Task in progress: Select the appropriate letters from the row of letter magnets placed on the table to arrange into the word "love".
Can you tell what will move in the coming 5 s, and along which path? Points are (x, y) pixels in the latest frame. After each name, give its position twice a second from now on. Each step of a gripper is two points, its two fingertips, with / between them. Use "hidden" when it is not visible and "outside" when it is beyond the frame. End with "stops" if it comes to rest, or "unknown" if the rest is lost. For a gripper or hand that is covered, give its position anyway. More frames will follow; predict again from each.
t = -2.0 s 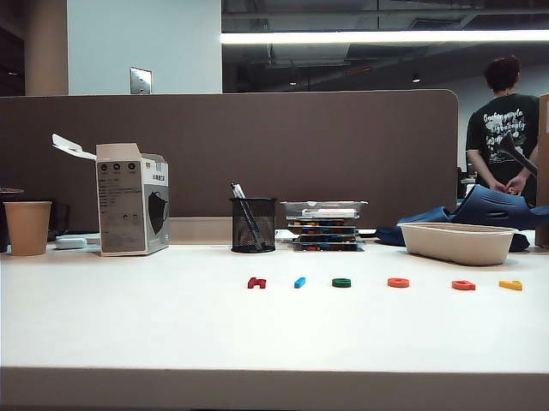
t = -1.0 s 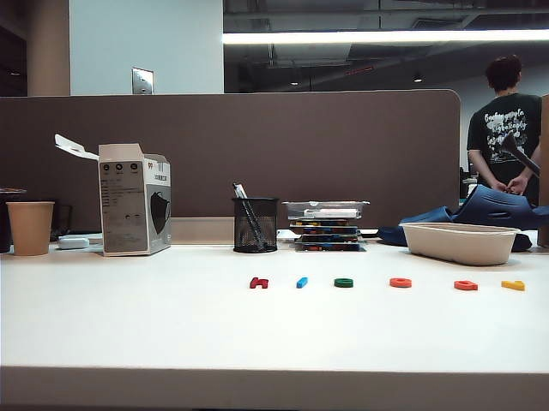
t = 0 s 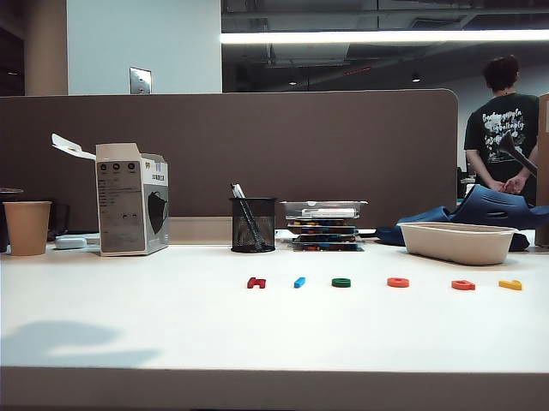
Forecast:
blue letter l magnet: (299, 283) (299, 283) (299, 283) (299, 283) (299, 283) (299, 283) (300, 282) (300, 282) (322, 293) (348, 306) (361, 312)
robot's right gripper: outside outside outside (430, 60)/(431, 60) (296, 212)/(328, 223) (272, 249)/(306, 256) (281, 277)/(315, 281) (290, 284)/(305, 286) (310, 302)/(313, 302) (353, 310)/(357, 311) (347, 312)/(363, 314)

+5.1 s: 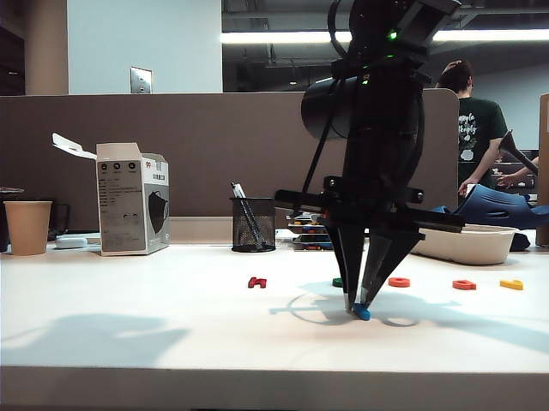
orange letter o magnet: (398, 283) (398, 283) (398, 283) (398, 283) (398, 283) (397, 282) (396, 283) (401, 289) (417, 302) (408, 313) (404, 314)
robot's right gripper: (349, 312)/(362, 314) (347, 309)/(375, 313) (337, 247)/(365, 252) (384, 242)/(408, 243) (377, 263)/(400, 263) (375, 276)/(398, 277) (374, 279)/(397, 280) (378, 287)/(400, 289) (406, 301)/(431, 305) (384, 309)/(411, 314) (374, 307)/(401, 313)

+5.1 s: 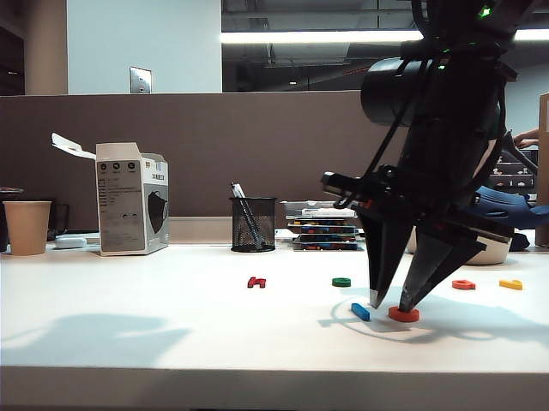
orange letter o magnet: (403, 314) (394, 309) stops
yellow letter v magnet: (511, 284) (511, 284) (511, 284) (511, 284) (511, 284) (511, 284) (511, 284) (513, 284) (517, 284) (516, 275) (510, 248)
robot's right gripper: (374, 307)/(401, 313) (369, 289)/(395, 295) (397, 246)/(423, 249) (483, 238)/(504, 236) (485, 264)/(503, 263) (477, 271)/(494, 269) (491, 278)/(507, 276) (496, 281)/(512, 279) (501, 288)/(518, 286) (518, 287)/(520, 287) (501, 246)/(504, 246)

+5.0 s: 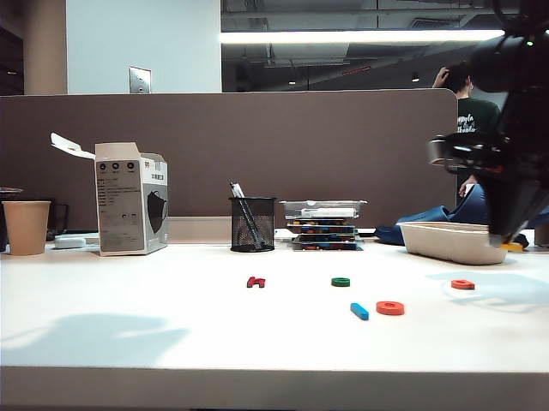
yellow letter v magnet: (510, 247) (476, 291) (449, 305) (451, 311) (456, 313) stops
robot's right gripper: (499, 246)/(502, 246) (452, 297)/(455, 298) (437, 305)/(440, 305) (430, 307)/(442, 308) (427, 292)/(439, 294) (355, 193)/(378, 199) (331, 259)/(360, 261) (328, 270)/(356, 272) (326, 280)/(354, 282) (323, 280)/(351, 282) (326, 283)/(355, 285)

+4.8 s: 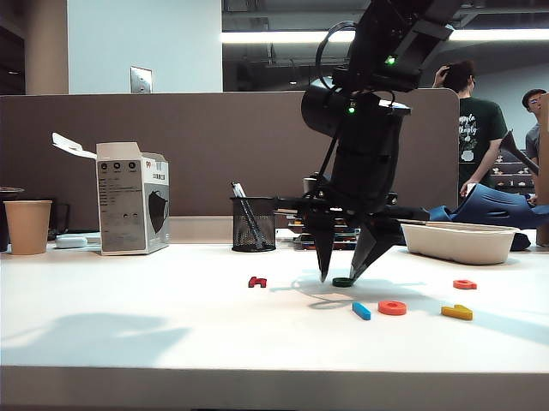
green letter e magnet: (341, 283) (342, 283) (343, 283) (344, 283) (350, 269) (368, 243) (424, 219) (495, 246) (503, 284) (506, 305) (506, 310)
robot's right gripper: (324, 282)/(353, 284) (329, 284)/(354, 285) (335, 285)/(352, 285) (335, 285)/(353, 286) (340, 284)/(358, 284) (357, 241)/(375, 242) (410, 212)/(429, 210) (488, 243)/(511, 243) (494, 285)/(517, 286) (493, 308)/(516, 308) (495, 309)/(518, 309)

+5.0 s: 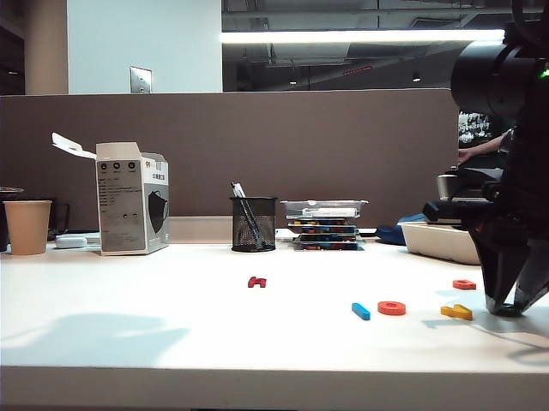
robot's right gripper: (495, 309)/(518, 309) (491, 310)/(528, 310) (479, 289)/(515, 290) (459, 209)/(477, 210) (541, 78)/(543, 78) outside outside outside outside outside outside

